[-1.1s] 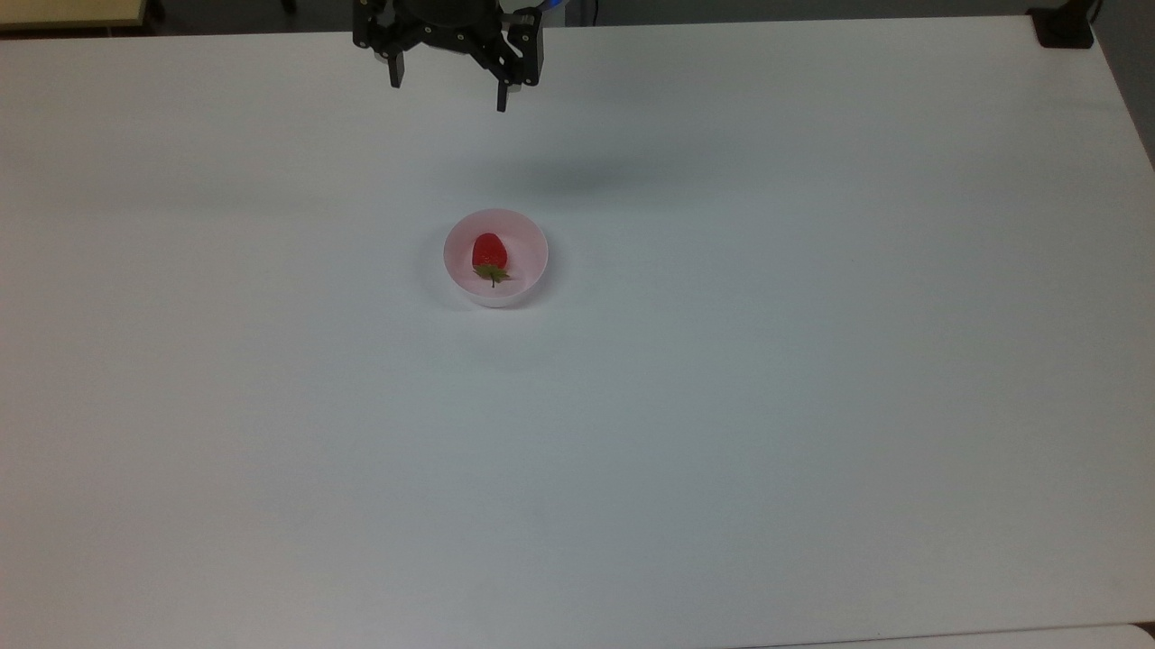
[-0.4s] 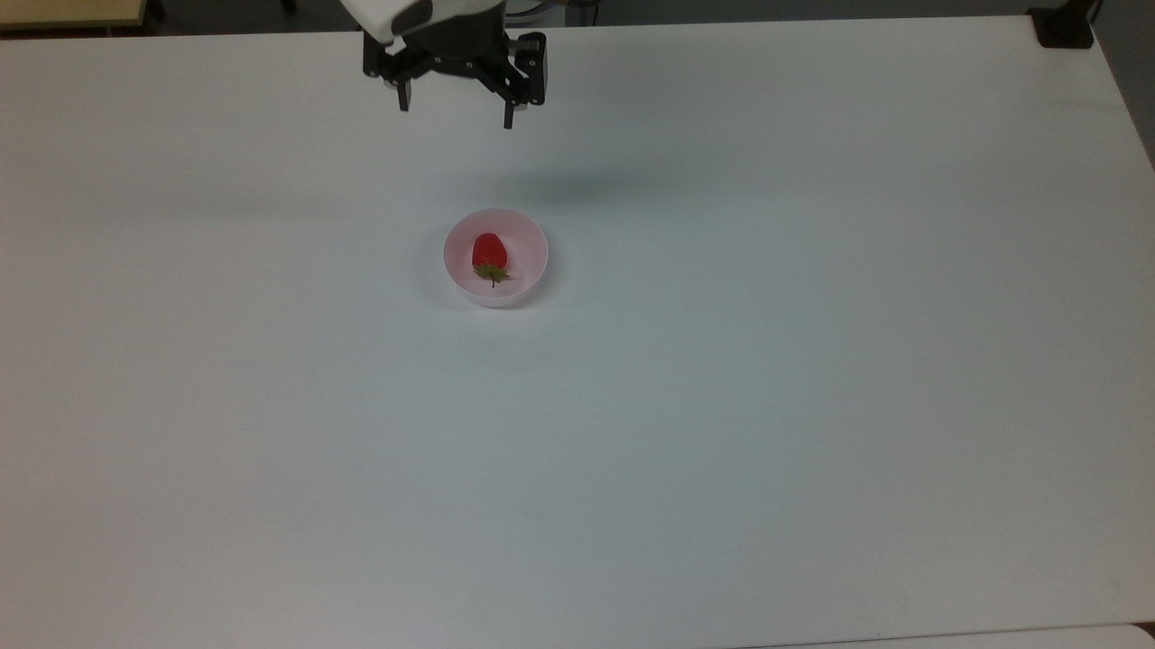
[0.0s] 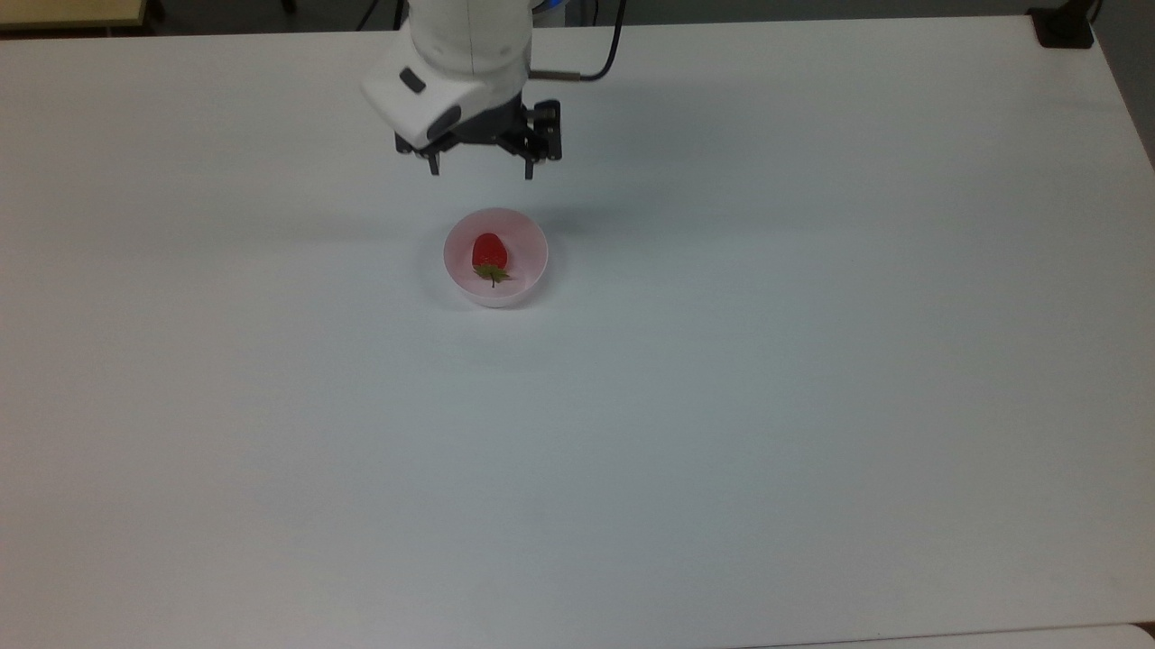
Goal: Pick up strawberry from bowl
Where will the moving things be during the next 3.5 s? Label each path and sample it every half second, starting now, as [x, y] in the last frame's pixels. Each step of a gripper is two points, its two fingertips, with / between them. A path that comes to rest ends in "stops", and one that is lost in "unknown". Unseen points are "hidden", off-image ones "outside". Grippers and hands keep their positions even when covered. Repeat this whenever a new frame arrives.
red toy strawberry: [491, 258] [491, 258] [491, 258] [491, 258] [458, 249] [390, 236] [306, 287] [298, 303]
black robot gripper: [435, 175]/[529, 178] [454, 221]/[525, 231] [462, 244]/[517, 255] [470, 263]/[514, 274] [438, 259]/[479, 265] [368, 250]/[413, 252] [282, 297]/[327, 303] [274, 312]/[319, 317]

